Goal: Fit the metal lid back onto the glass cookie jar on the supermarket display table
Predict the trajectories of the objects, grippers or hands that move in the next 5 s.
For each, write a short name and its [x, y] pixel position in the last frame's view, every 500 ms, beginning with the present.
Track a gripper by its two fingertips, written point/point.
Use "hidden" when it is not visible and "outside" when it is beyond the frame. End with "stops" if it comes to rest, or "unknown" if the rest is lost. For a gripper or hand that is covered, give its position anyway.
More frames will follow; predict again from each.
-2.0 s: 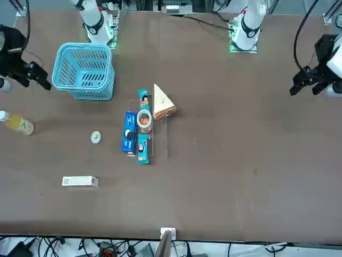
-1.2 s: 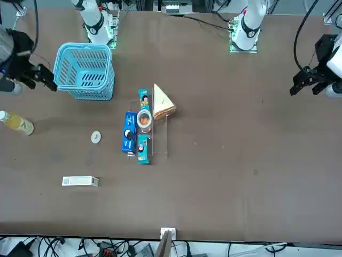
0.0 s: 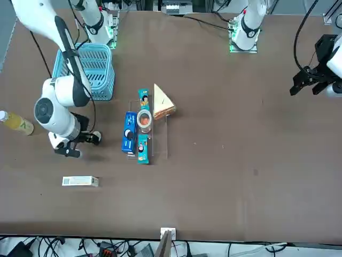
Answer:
left gripper: [98, 142]/[85, 141] [102, 139]/[90, 139] [104, 137]/[91, 137] [104, 137]/[91, 137] [103, 138]/[91, 137] [102, 138]/[90, 138] [102, 139]/[90, 138] [102, 139]/[90, 138] [100, 138]/[92, 137] [97, 137]/[92, 137] [92, 137]/[87, 136]

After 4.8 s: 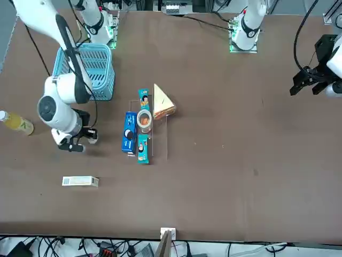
round metal lid: [92, 137] [87, 136] [103, 130] [120, 123] [135, 120] [143, 119] stops
left gripper: [95, 137]/[90, 137] [89, 136]/[83, 135] [106, 129]/[100, 130] [123, 123]/[118, 124] [138, 119]/[133, 122] [146, 119]/[142, 121] stops

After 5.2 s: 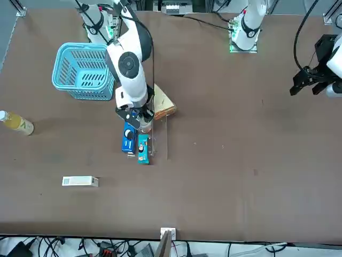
left gripper: [148, 117]/[143, 119] [148, 117]/[143, 119] [148, 117]/[143, 119] [148, 117]/[143, 119] [149, 117]/[142, 120] [150, 117]/[139, 121] [146, 116]/[133, 121] [130, 114]/[115, 119] [100, 107]/[79, 109] [80, 83]/[57, 82] [63, 68]/[39, 68]

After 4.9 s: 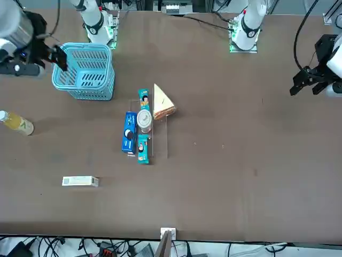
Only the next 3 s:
left gripper: [65, 70]/[41, 69] [57, 62]/[32, 63] [50, 58]/[25, 61] [47, 69]/[22, 71] [46, 75]/[22, 77] [47, 79]/[23, 80] [46, 84]/[22, 84]

